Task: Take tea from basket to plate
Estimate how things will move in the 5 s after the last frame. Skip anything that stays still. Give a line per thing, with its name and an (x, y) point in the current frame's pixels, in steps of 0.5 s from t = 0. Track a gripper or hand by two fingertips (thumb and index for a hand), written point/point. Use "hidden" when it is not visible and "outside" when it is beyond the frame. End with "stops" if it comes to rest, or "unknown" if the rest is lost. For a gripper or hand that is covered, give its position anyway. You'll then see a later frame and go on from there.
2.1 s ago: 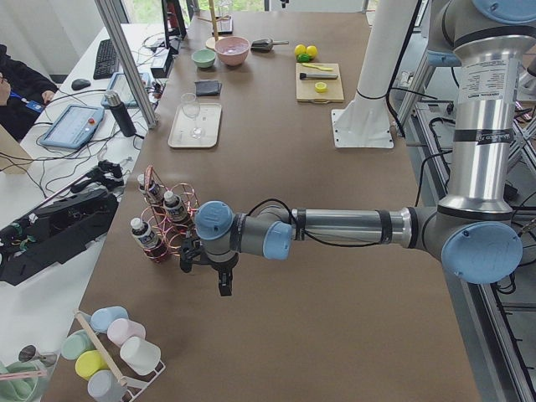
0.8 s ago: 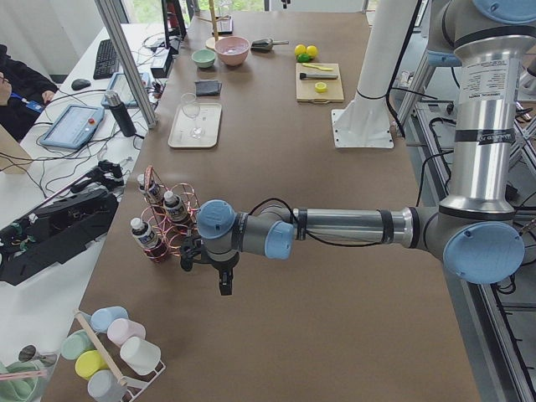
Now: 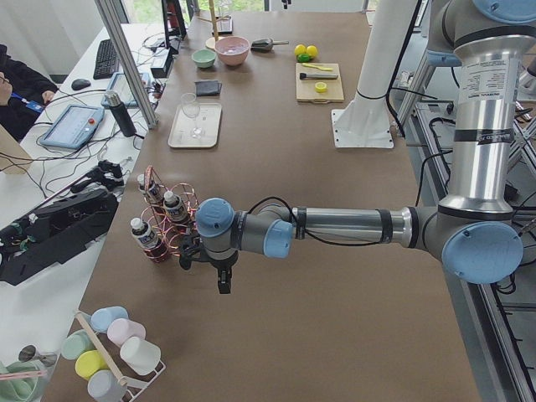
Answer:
robot's left gripper: (227, 288)/(228, 259) (226, 287)/(228, 258) (226, 287)/(228, 258) (225, 286)/(227, 257) (225, 286)/(227, 257) (225, 285)/(226, 256) (225, 283)/(227, 255) (224, 281)/(226, 252) (203, 262)/(211, 235) (180, 236)/(198, 213) (157, 213)/(185, 200)

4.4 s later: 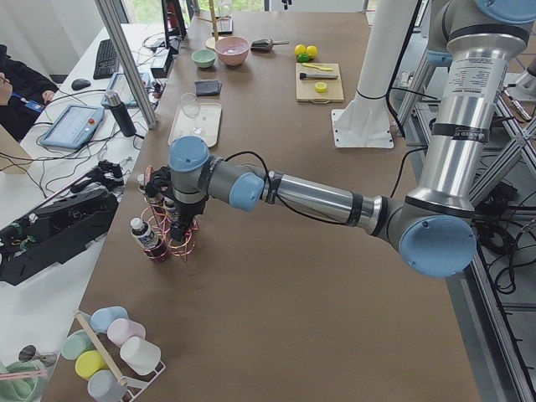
copper wire basket: (171, 218) (171, 218) (171, 218) (171, 218) (175, 213) (180, 207) (193, 188) (219, 155) (239, 142) (255, 130) (265, 121)
tea bottle with white cap: (154, 195) (154, 195) (154, 195) (154, 195) (156, 192) (159, 187) (170, 169) (196, 137) (220, 122) (239, 111) (250, 104)
tea bottle with white cap: (150, 240) (150, 240) (150, 240) (150, 240) (156, 237) (163, 232) (178, 215) (204, 181) (224, 164) (241, 150) (253, 141)
tea bottle with white cap: (178, 212) (178, 212) (178, 212) (178, 212) (182, 207) (188, 200) (201, 182) (226, 150) (247, 137) (264, 126) (274, 117)
robot's left gripper: (182, 238)/(199, 215) (161, 218)/(188, 203) (137, 185)/(169, 180) (135, 179)/(165, 176) (138, 182)/(163, 179) (148, 176)/(155, 176) (163, 149)/(171, 147) (194, 109)/(202, 108) (225, 97)/(232, 97) (245, 92)/(252, 91) (260, 84)/(266, 83)

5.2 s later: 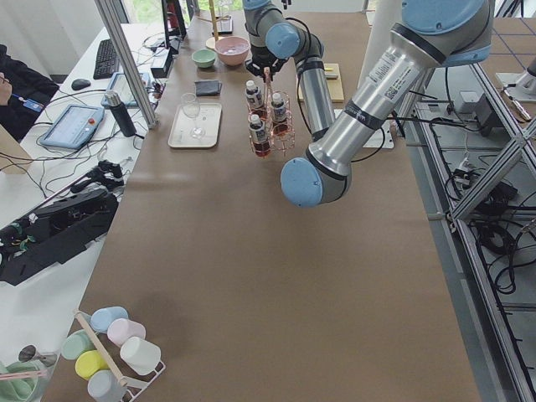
copper wire basket: (270, 117) (277, 113) stops
tea bottle with white cap: (255, 100) (261, 97) (266, 94) (265, 95) (265, 95) (268, 95) stops
tea bottle with white cap: (259, 137) (269, 129) (277, 122) stops
tea bottle with white cap: (279, 113) (285, 107) (290, 101) stops
seated person's hand: (3, 80)/(1, 75) (5, 77)/(7, 77) (6, 75)/(12, 80) outside outside outside (1, 97)/(3, 105) (8, 99)/(10, 106) (20, 102)/(22, 110) (22, 103)/(25, 111) (25, 104)/(28, 112)
robot's left gripper: (265, 82)/(271, 81) (274, 74)/(280, 72) (278, 68)/(283, 67) stops
robot's right gripper: (286, 10)/(290, 6) (286, 10)/(290, 5) (283, 7)/(287, 2) (275, 8)/(280, 3) (264, 16)/(272, 11) (256, 33)/(267, 28) (252, 54)/(264, 46) (259, 65)/(273, 57) (268, 73)/(280, 65) (264, 76)/(276, 68) (259, 83)/(272, 77)

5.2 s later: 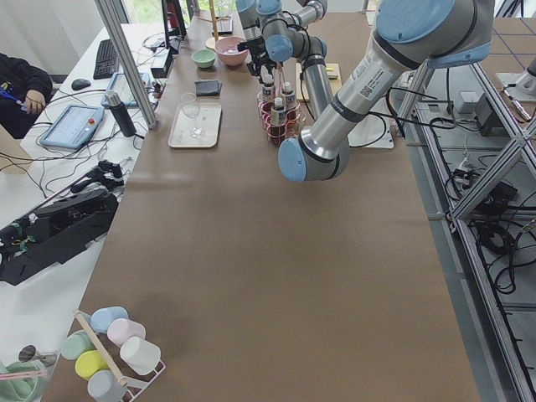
copper wire basket: (281, 112) (279, 110) (278, 108) (275, 97) (266, 111) (254, 134) (242, 157) (226, 177) (210, 194) (195, 204) (181, 213)
tea bottle with white cap: (269, 95) (257, 81) (245, 68) (220, 73) (210, 81) (206, 90) (202, 99) hidden hidden hidden (204, 100)
tea bottle with white cap: (277, 122) (275, 121) (273, 119) (268, 112) (257, 128) (243, 152) (229, 175) (211, 196) (192, 214) (178, 226) (165, 237)
tea bottle with white cap: (289, 103) (288, 101) (287, 100) (284, 92) (274, 106) (263, 128) (252, 149) (236, 168) (219, 185) (204, 196) (191, 206)
seated person's hand: (26, 104)/(29, 112) (34, 102)/(36, 110) (42, 101)/(43, 108) outside outside outside outside outside outside outside outside
robot's left gripper: (276, 68)/(281, 67) (276, 68)/(281, 67) (276, 67)/(281, 65) (273, 58)/(279, 56) (259, 57)/(265, 55) (245, 80)/(251, 78) (233, 119)/(239, 118) (209, 145)/(217, 145) (182, 158)/(190, 158) (158, 164)/(166, 164) (151, 171)/(159, 171)
robot's right gripper: (262, 84)/(271, 80) (261, 72)/(267, 69) (243, 47)/(249, 46) (217, 53)/(222, 52) (202, 71)/(206, 70) (201, 83)/(203, 81) (200, 83)/(202, 80) (198, 78)/(199, 75) stops

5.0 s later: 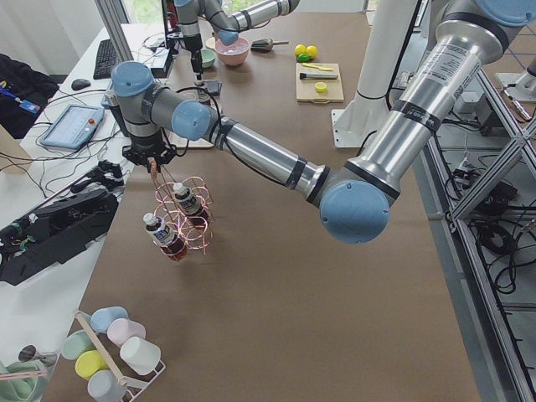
copper wire basket: (181, 214) (177, 211) (173, 209) stops
tea bottle with white cap: (165, 237) (161, 231) (158, 226) (155, 222) (153, 224) stops
tea bottle with white cap: (191, 206) (187, 203) (183, 200) (181, 199) stops
robot's left gripper: (151, 171)/(159, 171) (152, 178)/(160, 178) (152, 178)/(159, 178) (144, 175)/(165, 174) (137, 171)/(168, 170) (117, 185)/(148, 180) (134, 234)/(153, 213) (176, 299)/(183, 267) (200, 305)/(200, 273) (201, 293)/(201, 262) (205, 280)/(205, 251)
robot's right gripper: (199, 79)/(201, 74) (211, 63)/(213, 56) (239, 42)/(239, 35) (267, 24)/(266, 16) (274, 11)/(274, 4) stops

